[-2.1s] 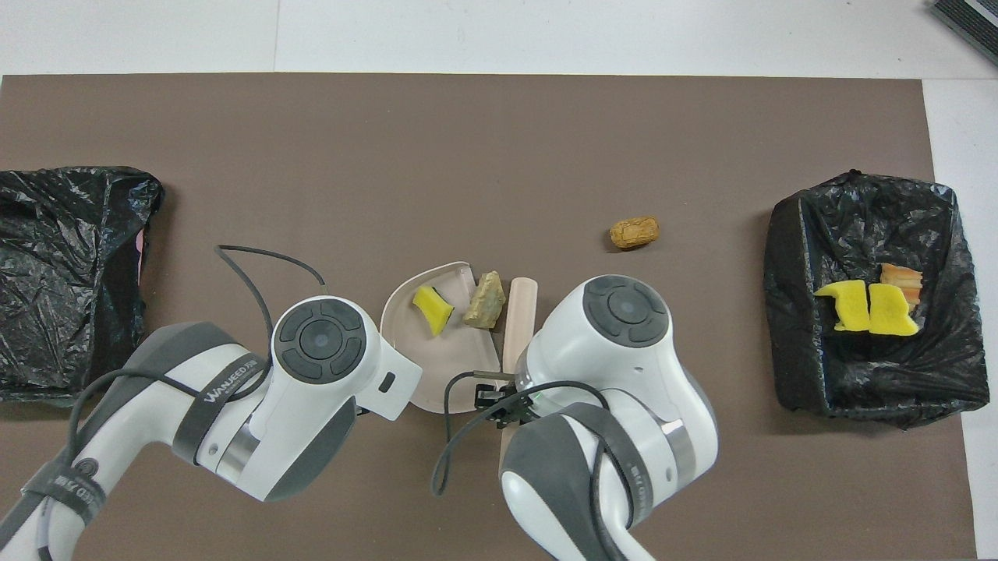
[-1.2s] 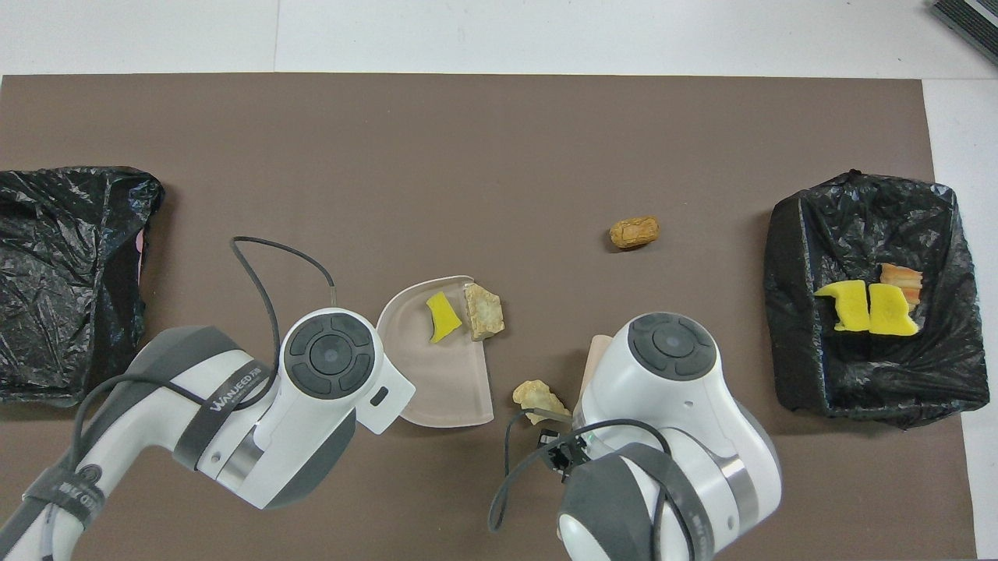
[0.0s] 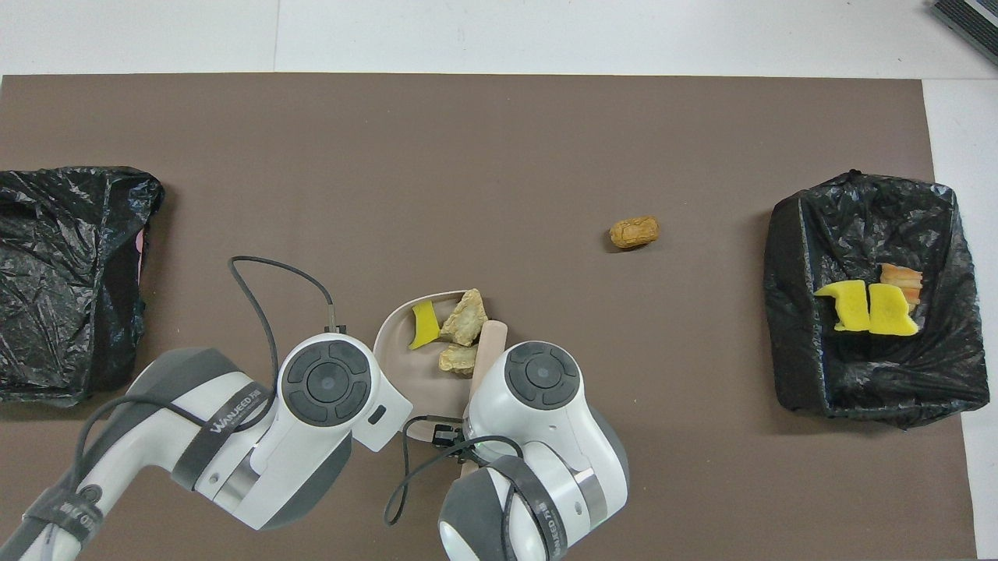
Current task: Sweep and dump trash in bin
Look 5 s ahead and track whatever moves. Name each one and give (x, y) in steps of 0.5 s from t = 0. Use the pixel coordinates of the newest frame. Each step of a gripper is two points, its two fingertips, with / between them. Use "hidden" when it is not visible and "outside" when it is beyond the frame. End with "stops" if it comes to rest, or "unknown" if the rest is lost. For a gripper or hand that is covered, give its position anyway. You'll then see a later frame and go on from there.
beige dustpan: (421, 371) (418, 365) (421, 351) (421, 348) (421, 347) (421, 347) (420, 347) (417, 344) (411, 345) (371, 320) (272, 302)
beige hand brush: (474, 413) (519, 394) (623, 337) (691, 282) (684, 268) (611, 300) (550, 329) (522, 357) (518, 373) hidden hidden
yellow scrap: (424, 324) (409, 324) (401, 313) (398, 312) (398, 312) (398, 312) (397, 311) (397, 309) (397, 310) (361, 282) (264, 261)
pale striped pastry chunk: (463, 318) (442, 319) (432, 303) (429, 299) (429, 299) (429, 299) (429, 299) (428, 298) (429, 301) (395, 276) (300, 256)
small croissant piece: (458, 358) (452, 382) (451, 354) (449, 348) (449, 347) (449, 347) (446, 350) (432, 361) (418, 370) (374, 348) (273, 330)
brown nugget: (633, 232) (633, 232) (633, 232) (633, 232) (624, 238) (581, 264) (518, 293) (470, 321) (445, 343) (407, 325) (310, 309)
robot's left gripper: (343, 385)/(341, 365) (345, 386)/(342, 366) (349, 385)/(342, 367) (350, 386)/(343, 368) (351, 386)/(343, 368) (351, 386)/(343, 368) (351, 386)/(343, 368) (350, 385)/(342, 367) (339, 375)/(334, 356) (275, 334)/(273, 314) (138, 320)/(137, 298)
robot's right gripper: (482, 460)/(465, 459) (547, 437)/(529, 438) (631, 381)/(614, 381) (716, 321)/(699, 324) (726, 290)/(710, 295) (658, 312)/(643, 319) (572, 367)/(557, 373) (529, 408)/(514, 414) (546, 411)/(530, 416) (563, 438)/(545, 440) (503, 484)/(485, 485)

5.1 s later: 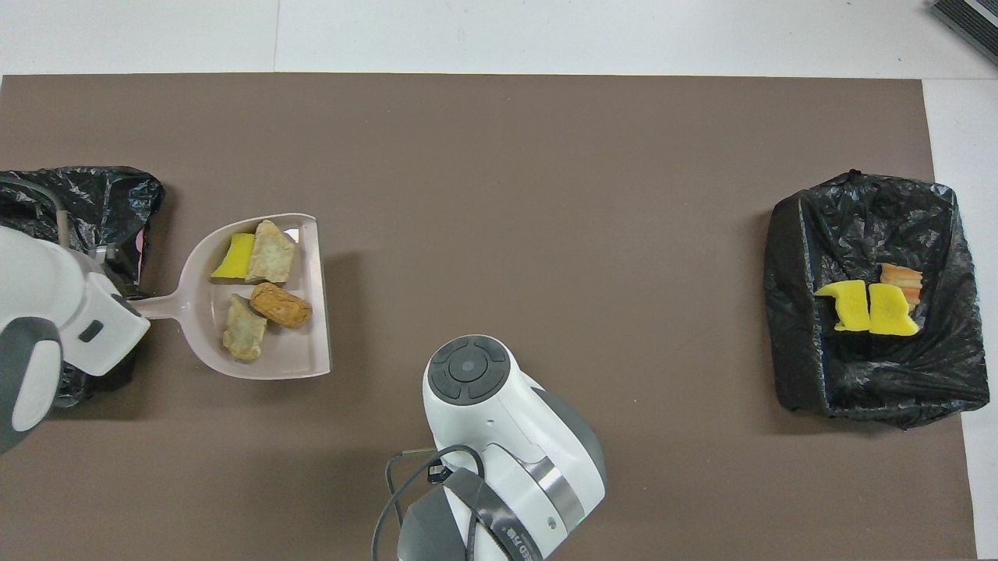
beige dustpan: (242, 299) (144, 294) (6, 284) (3, 288) (2, 288) (0, 257) hidden hidden hidden hidden (60, 236)
yellow scrap: (234, 257) hidden hidden hidden hidden hidden hidden hidden (2, 254) (2, 254) hidden
pale striped pastry chunk: (271, 252) (163, 250) (4, 249) (0, 239) hidden hidden (8, 250) (39, 248) (39, 248) (39, 248) hidden
small croissant piece: (243, 327) hidden hidden hidden hidden hidden (22, 329) stops
brown nugget: (281, 305) (173, 304) (13, 301) (2, 302) (0, 305) (28, 308) (70, 316) stops
robot's left gripper: (103, 323)/(102, 300) outside outside outside outside outside outside outside outside outside outside
robot's right gripper: (495, 489)/(477, 490) (485, 513)/(468, 514) (509, 492)/(449, 493) (600, 409)/(528, 419) (717, 313)/(642, 334) (885, 236)/(800, 260) (974, 229)/(879, 241) (984, 262)/(888, 261) (973, 289)/(882, 285) stops

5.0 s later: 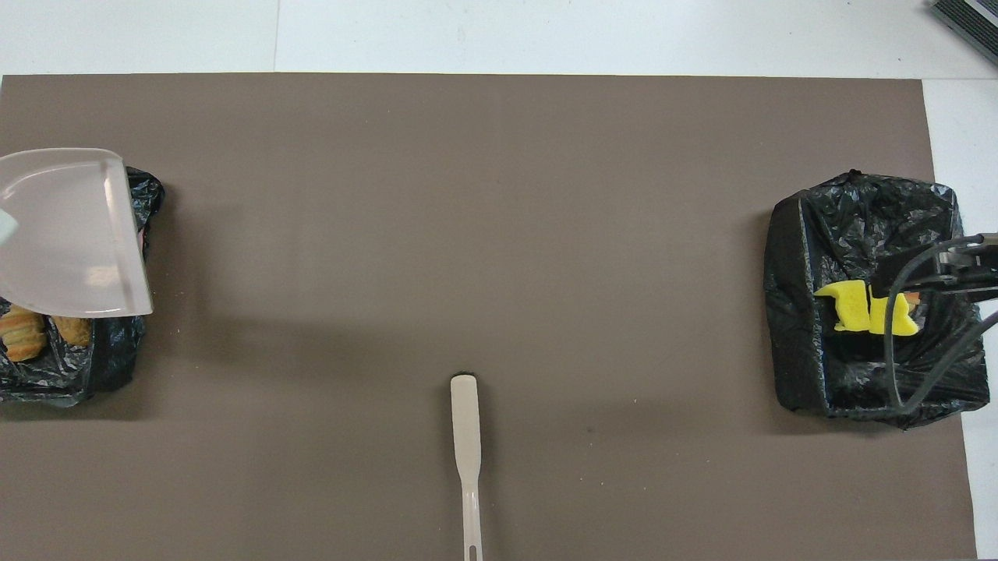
beige dustpan: (55, 237) (232, 215) (359, 203) (368, 201) (436, 180) (468, 195) (474, 207) (479, 218) stops
robot's left gripper: outside (152, 279)/(134, 261) (325, 276)/(305, 267) (408, 252)/(387, 252) (446, 245)/(426, 247) (483, 263)/(463, 264) (489, 270)/(470, 271) (496, 273)/(460, 274) (457, 270)/(396, 272) (319, 292)/(247, 292) (194, 305)/(109, 306)

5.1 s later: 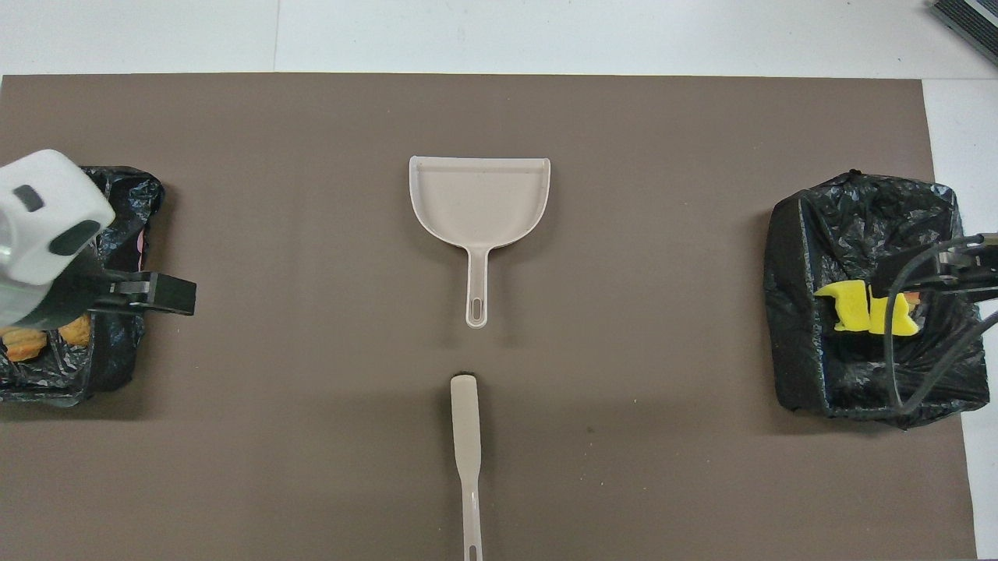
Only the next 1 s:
robot's left gripper: (150, 304)/(60, 302) (86, 304)/outside (80, 292)/outside

